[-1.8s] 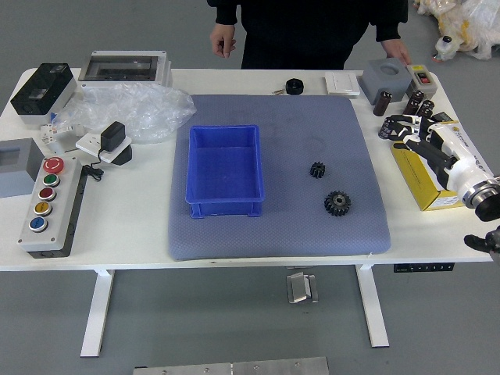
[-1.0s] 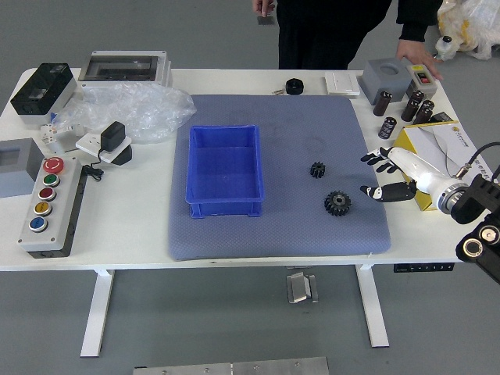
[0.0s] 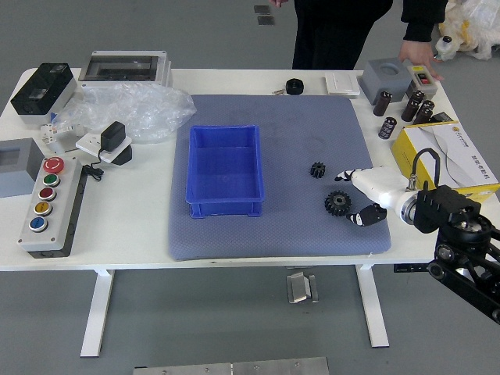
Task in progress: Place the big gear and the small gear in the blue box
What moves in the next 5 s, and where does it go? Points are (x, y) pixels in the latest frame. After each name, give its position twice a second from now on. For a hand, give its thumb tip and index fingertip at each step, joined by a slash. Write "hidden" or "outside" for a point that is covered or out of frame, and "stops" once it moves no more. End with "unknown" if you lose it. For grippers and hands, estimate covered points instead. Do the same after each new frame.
big black gear: (337, 203) (337, 203) (337, 203) (337, 204) (335, 200) (336, 180) (315, 150) (274, 146) (246, 153) (237, 176) (239, 191)
white and black robot hand: (346, 216)/(335, 179) (345, 221)/(332, 184) (342, 216)/(328, 181) (340, 217)/(328, 189) (335, 213)/(328, 188) (334, 193)/(330, 166) (313, 164)/(308, 136) (274, 161)/(267, 132) (247, 169)/(239, 139) (235, 173)/(228, 139) (250, 170)/(246, 132)

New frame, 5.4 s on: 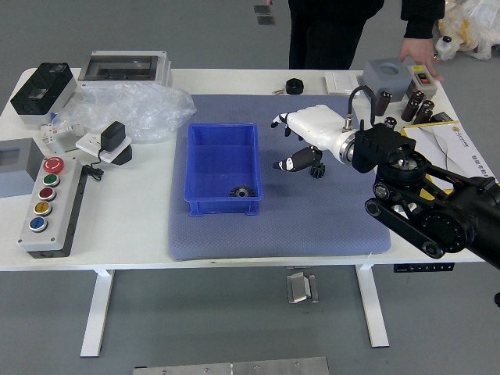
small black gear: (317, 170) (317, 170) (317, 170) (317, 170) (317, 170) (317, 170) (318, 169) (318, 168) (320, 163) (321, 152) (304, 142)
white and black robot hand: (274, 166)/(272, 126) (306, 178)/(305, 152) (312, 175)/(310, 154) (316, 173)/(312, 154) (319, 174)/(314, 156) (319, 177)/(314, 161) (318, 176)/(314, 161) (318, 174)/(314, 160) (321, 169)/(318, 154) (324, 159)/(321, 143) (308, 149)/(304, 132)

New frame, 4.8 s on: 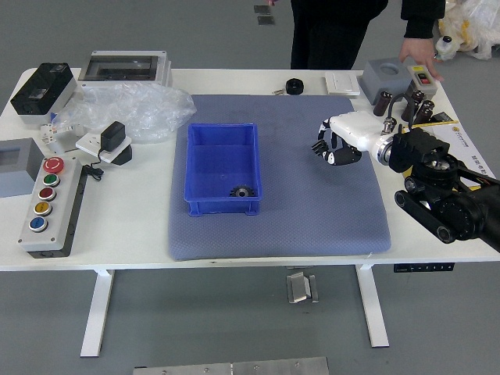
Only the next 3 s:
small black gear: (320, 148) (281, 134) (234, 126) (223, 141) (213, 191) stops
white and black robot hand: (323, 154)/(320, 138) (285, 142)/(280, 124) (241, 135)/(232, 115) (231, 150)/(223, 130) (226, 160)/(229, 134) (282, 153)/(288, 126) (340, 134)/(349, 110)
human hand on the left: (272, 5)/(268, 2) (272, 7)/(267, 3) (270, 8)/(266, 4) (275, 5)/(271, 2) (277, 4)/(273, 1) (275, 6)/(271, 2) (256, 10)/(253, 6)

